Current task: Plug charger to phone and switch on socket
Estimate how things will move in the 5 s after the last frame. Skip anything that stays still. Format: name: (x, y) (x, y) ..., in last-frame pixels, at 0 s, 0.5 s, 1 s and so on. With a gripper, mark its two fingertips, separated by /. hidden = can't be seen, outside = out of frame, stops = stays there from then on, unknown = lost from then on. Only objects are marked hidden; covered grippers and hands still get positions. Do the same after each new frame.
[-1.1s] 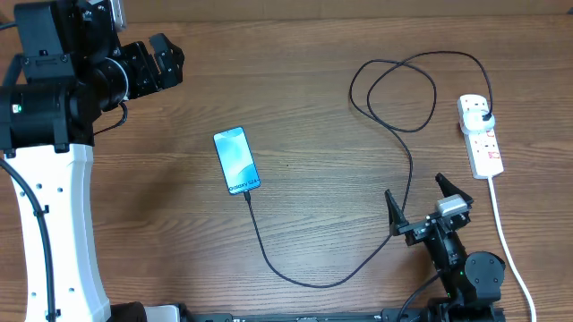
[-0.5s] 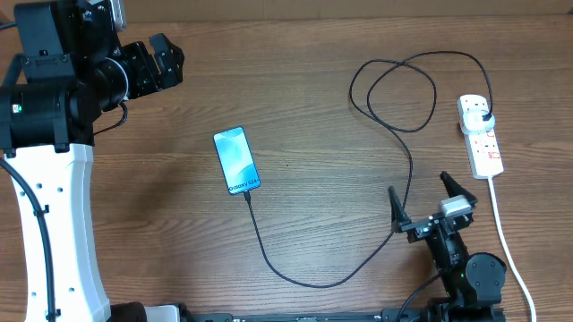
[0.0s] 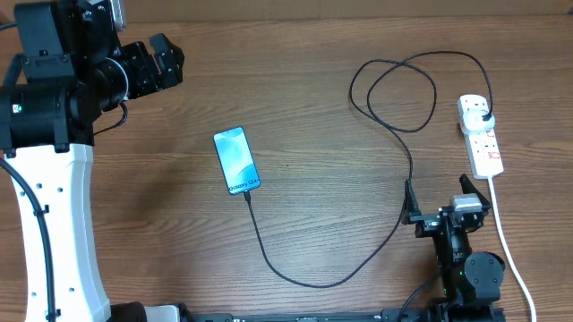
robot's left gripper: (133, 74)/(180, 56) (133, 74)/(180, 56) (133, 74)/(180, 56) (139, 84)/(187, 68) (141, 168)/(188, 157) (150, 174)/(198, 177) (150, 183)/(200, 190) stops

